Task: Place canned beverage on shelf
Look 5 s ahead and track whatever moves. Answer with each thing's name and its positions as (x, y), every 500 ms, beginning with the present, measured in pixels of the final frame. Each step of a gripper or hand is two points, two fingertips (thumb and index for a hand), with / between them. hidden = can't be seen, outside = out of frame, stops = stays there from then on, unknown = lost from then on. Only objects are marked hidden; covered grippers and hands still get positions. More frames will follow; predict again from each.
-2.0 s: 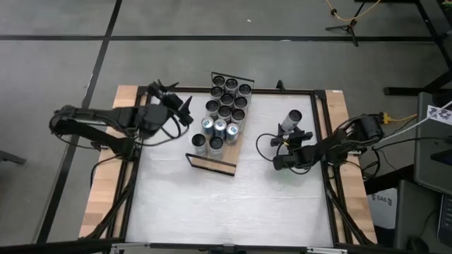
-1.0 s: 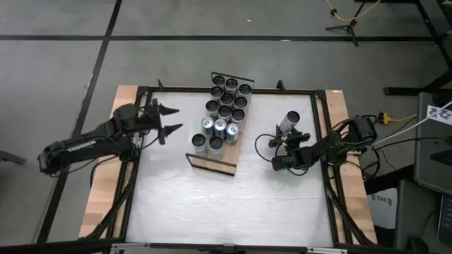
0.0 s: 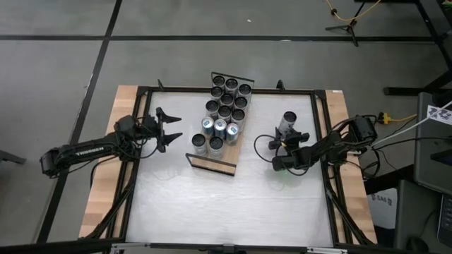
robot's left gripper: (182, 120)/(183, 133) (183, 121)/(184, 134) (183, 121)/(184, 135) (182, 121)/(184, 134) (182, 120)/(184, 134) (183, 122)/(184, 135) (179, 128)/(178, 142) (171, 125)/(170, 140) stops
robot's right gripper: (277, 127)/(288, 125) (277, 129)/(288, 127) (277, 130)/(287, 127) (273, 132)/(288, 129) (273, 133)/(288, 129) (273, 134)/(288, 130) (273, 134)/(288, 130) (271, 134)/(286, 130) (268, 136)/(283, 131) (270, 137)/(285, 131) (277, 139)/(292, 133)

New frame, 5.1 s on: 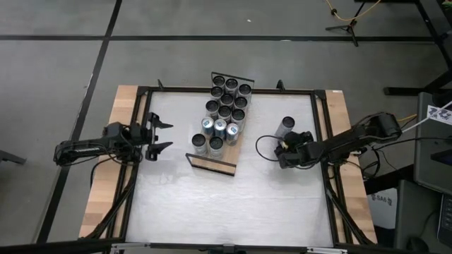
hand on the left: outside outside outside outside (38, 118)/(41, 124) (23, 61)/(20, 69) outside outside outside outside outside
robot's left gripper: (173, 126)/(173, 142) (180, 133)/(179, 148) stops
robot's right gripper: (278, 141)/(293, 133) (277, 152)/(287, 139) (278, 164)/(283, 151) (278, 145)/(279, 124) (288, 129)/(288, 110) (290, 135)/(287, 116) (292, 141)/(287, 123) (290, 137)/(285, 120) (292, 130)/(287, 113) (289, 132)/(284, 115) (288, 133)/(283, 116)

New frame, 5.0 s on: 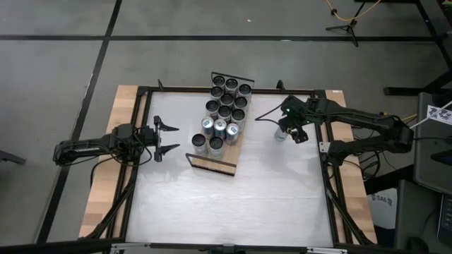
silver can with black lid: (284, 128) (284, 128) (279, 130) (272, 132) (261, 137) (246, 143) (236, 145) (234, 146) stops
robot's right gripper: (288, 133)/(283, 116) (286, 132)/(284, 120) (281, 128)/(285, 117) (275, 130)/(281, 120) (265, 135)/(270, 124) (248, 144)/(251, 132) (236, 147)/(239, 134) (233, 147)/(236, 135) stops

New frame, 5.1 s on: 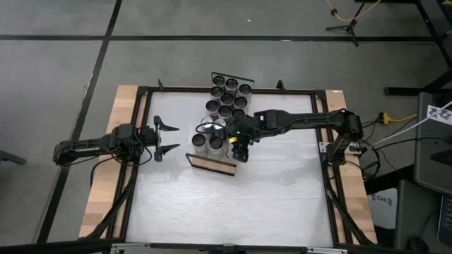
robot's right gripper: (233, 150)/(236, 138) (233, 153)/(236, 142) (232, 153)/(234, 141) (232, 149)/(235, 137) (231, 148)/(235, 136) (231, 148)/(234, 136) (230, 150)/(234, 134) (230, 152)/(235, 135) (238, 149)/(243, 132) (264, 128)/(270, 109) (285, 123)/(293, 106)

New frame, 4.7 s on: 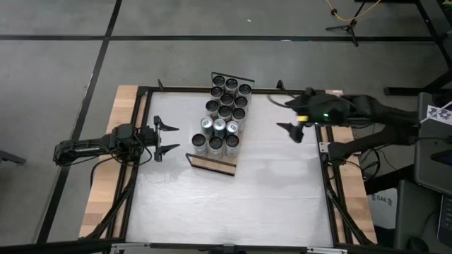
robot's right gripper: (275, 123)/(283, 104) (289, 124)/(296, 109) (287, 126)/(290, 119) (289, 129)/(289, 128) (294, 136)/(294, 135) (290, 138)/(290, 137) (285, 140)/(285, 139) stops

